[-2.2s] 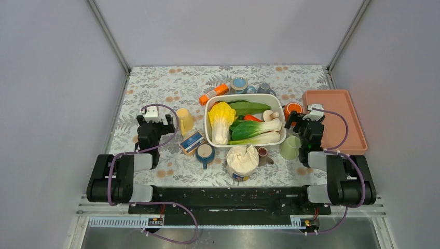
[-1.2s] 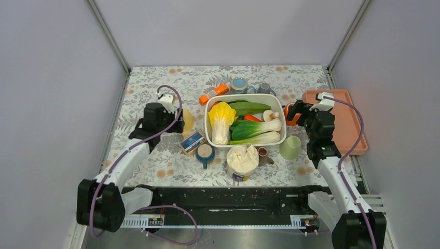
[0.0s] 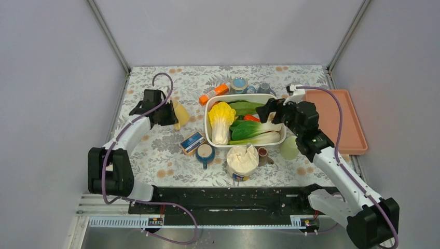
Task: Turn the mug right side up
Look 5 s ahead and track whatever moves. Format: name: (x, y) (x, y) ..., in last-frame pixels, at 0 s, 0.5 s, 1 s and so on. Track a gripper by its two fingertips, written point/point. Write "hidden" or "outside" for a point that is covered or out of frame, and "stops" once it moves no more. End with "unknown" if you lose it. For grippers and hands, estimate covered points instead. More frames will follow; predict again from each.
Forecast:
yellow mug: (179, 113) (190, 90) (208, 96) (257, 81) (303, 75) (330, 85) (336, 92) (338, 95) (340, 97) stops
robot's left gripper: (176, 121)/(178, 121) (187, 100)/(189, 100) (204, 109)/(205, 110) (196, 106)/(210, 109) (170, 103)/(188, 108) (162, 113)/(179, 117) (162, 116)/(179, 120) stops
robot's right gripper: (256, 108)/(273, 105) (214, 112)/(225, 111) (208, 101)/(211, 101) (224, 96)/(225, 96) (308, 70)/(310, 70) (330, 81)/(332, 81) (330, 87)/(332, 88) (334, 96)/(335, 96) (335, 95)/(336, 95) (332, 93)/(338, 96) (328, 93)/(340, 99)

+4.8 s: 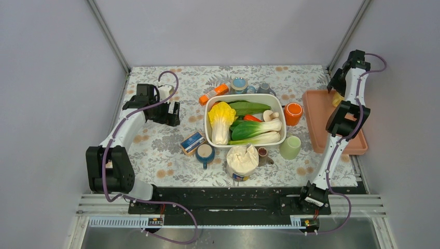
robot's left gripper: (163, 119)/(179, 123) (163, 119)/(180, 123) (172, 123)/(185, 131) (196, 157)/(200, 173) (209, 163)/(200, 177) (207, 165)/(199, 170) (204, 163)/(203, 163) (203, 162)/(202, 164) (198, 151)/(198, 153) (198, 141)/(199, 142) (203, 130)/(204, 131)
robot's right gripper: (329, 92)/(340, 97) (328, 85)/(346, 93) (305, 88)/(325, 93) (287, 108)/(306, 111) (283, 113)/(303, 116) (281, 114)/(299, 117) (277, 114)/(295, 116) (273, 113)/(290, 115) (256, 122)/(271, 120) (226, 141)/(238, 132) (204, 150)/(213, 141)

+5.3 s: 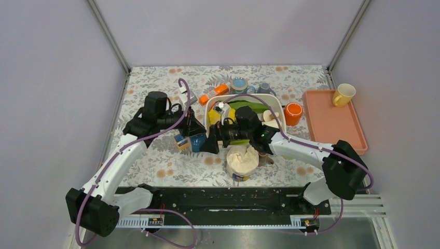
dark blue mug: (198, 142) hidden hidden (313, 91) (315, 93) stops
small brown mug: (263, 156) (263, 156) (263, 156) (263, 156) (263, 156) (263, 156) (263, 156) (263, 156) (263, 156) (262, 156) (255, 160)
robot's left gripper: (205, 128)/(206, 130) (208, 121)/(210, 124) (182, 97)/(198, 110) (174, 109)/(190, 123) (174, 114)/(189, 127) (175, 117)/(190, 130) (176, 117)/(190, 130) (176, 117)/(191, 131) stops
robot's right gripper: (200, 149)/(208, 140) (202, 144)/(203, 143) (250, 108)/(252, 108) (300, 92)/(302, 92) (307, 90)/(309, 90) (309, 95)/(311, 95) (307, 93)/(314, 95) (302, 96)/(318, 100) (269, 138)/(284, 136) (260, 150)/(275, 147) (249, 155)/(266, 151)

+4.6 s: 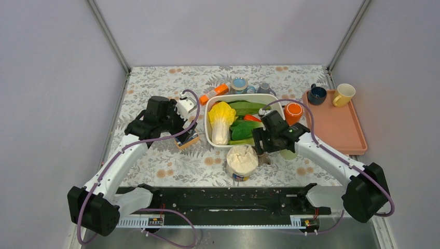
small brown mug: (262, 156) (253, 162) (250, 166) (250, 166) (250, 166) (245, 146) (240, 126) (235, 110) (227, 106) (226, 109) hidden
cream wrapped paper roll: (242, 162) (232, 168) (226, 171) stops
robot's left gripper: (179, 119)/(193, 133) (179, 119)/(193, 133) (180, 119)/(193, 134) (180, 120)/(193, 134) (180, 120)/(193, 134) (181, 121)/(194, 135) (198, 109)/(207, 121) (219, 109)/(220, 114) (223, 110)/(222, 112) (220, 113)/(220, 114) (216, 122)/(216, 123)
robot's right gripper: (257, 151)/(272, 148) (247, 158)/(264, 152) (242, 164)/(258, 155) (243, 168)/(258, 159) (243, 169)/(255, 163) (246, 165)/(257, 159) (241, 137)/(253, 131) (229, 114)/(239, 106) (220, 113)/(230, 105) (216, 119)/(225, 109) (225, 125)/(240, 114)

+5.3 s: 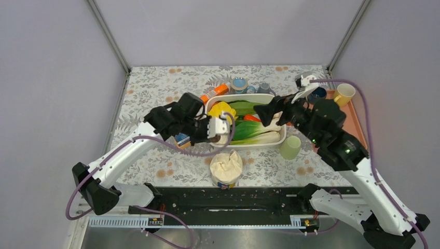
small brown mug: hidden hidden hidden hidden hidden hidden (235, 125) (266, 117) (317, 104) (321, 112) (322, 111)
robot's left gripper: (211, 140)/(211, 141) (207, 154)/(206, 155) (208, 156)/(207, 157) (208, 158)/(207, 158) (209, 154)/(208, 155) (210, 154)/(209, 155) (218, 130)/(213, 147) (200, 110)/(206, 133) (189, 112)/(199, 130) stops
robot's right gripper: (253, 106)/(272, 99) (224, 116)/(239, 107) (216, 137)/(226, 128) (215, 141)/(223, 134) (214, 148)/(222, 141) (214, 142)/(217, 140) (229, 132)/(229, 132) (285, 101)/(285, 101) (325, 106)/(326, 106) (328, 115)/(328, 115) (324, 108)/(335, 116)

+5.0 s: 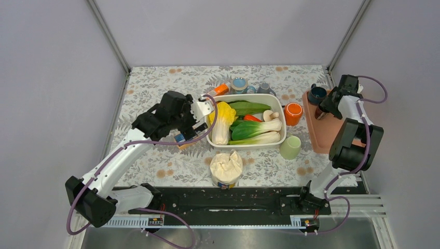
light blue patterned mug: (239, 87) (239, 87) (239, 87) (239, 87) (239, 87) (239, 87) (236, 85) (234, 84) (237, 76) (235, 63) (234, 67)
robot's left gripper: (188, 111)/(198, 130) (189, 112)/(199, 130) (190, 114)/(199, 133) (190, 115)/(199, 134) (190, 115)/(199, 133) (189, 115)/(198, 133) (189, 115)/(198, 132) (188, 114)/(198, 131) (186, 106)/(199, 120) (189, 96)/(203, 105) (199, 92)/(211, 97)
robot's right gripper: (324, 108)/(335, 116) (321, 94)/(341, 102) (279, 125)/(294, 120) (279, 118)/(294, 113) (258, 92)/(267, 86) (250, 89)/(257, 83) (244, 92)/(250, 85) (241, 92)/(243, 91) (242, 81)/(245, 80) (241, 70)/(244, 70) (239, 78)/(242, 77)

